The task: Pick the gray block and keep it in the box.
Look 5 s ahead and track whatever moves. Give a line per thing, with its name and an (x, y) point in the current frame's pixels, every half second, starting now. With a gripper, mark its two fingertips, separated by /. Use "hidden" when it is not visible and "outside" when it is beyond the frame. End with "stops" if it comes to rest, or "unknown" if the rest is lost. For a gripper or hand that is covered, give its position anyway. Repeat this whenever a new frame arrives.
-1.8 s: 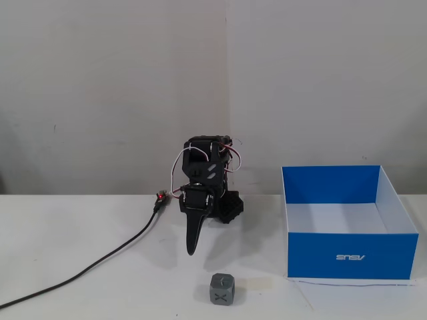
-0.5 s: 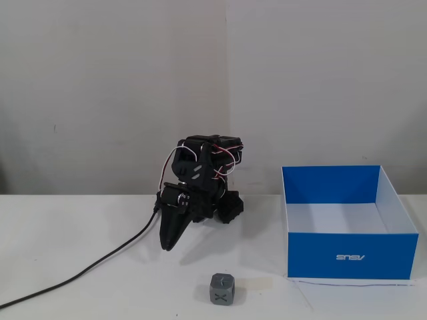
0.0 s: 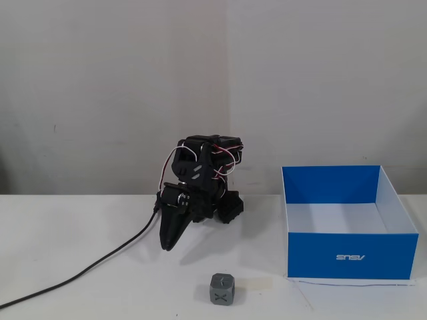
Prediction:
gray block: (222, 289) (222, 289) (222, 289) (222, 289) (222, 289) (222, 289) (222, 289) (222, 289) (222, 289) (222, 286) (226, 275)
gripper: (171, 252)/(171, 252) (180, 255)/(180, 254) (193, 254)/(193, 254) (206, 251)/(206, 251) (206, 242)/(206, 242) (210, 247)/(205, 250) (224, 255)/(218, 264) (225, 269)/(219, 283) (227, 283)/(221, 300) (227, 287)/(223, 298) (228, 282)/(225, 291)

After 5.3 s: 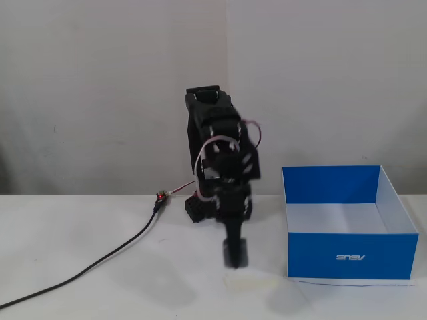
gray block: (235, 253) (307, 185) (335, 163) hidden hidden hidden hidden hidden hidden hidden hidden
gripper: (240, 259)/(238, 267) (308, 195)/(316, 195) (331, 174)/(344, 172) (335, 180)/(359, 177) (316, 198)/(317, 198) (251, 219)/(251, 219) (194, 240)/(194, 240) (186, 252)/(186, 252) (187, 253)/(187, 253) stops

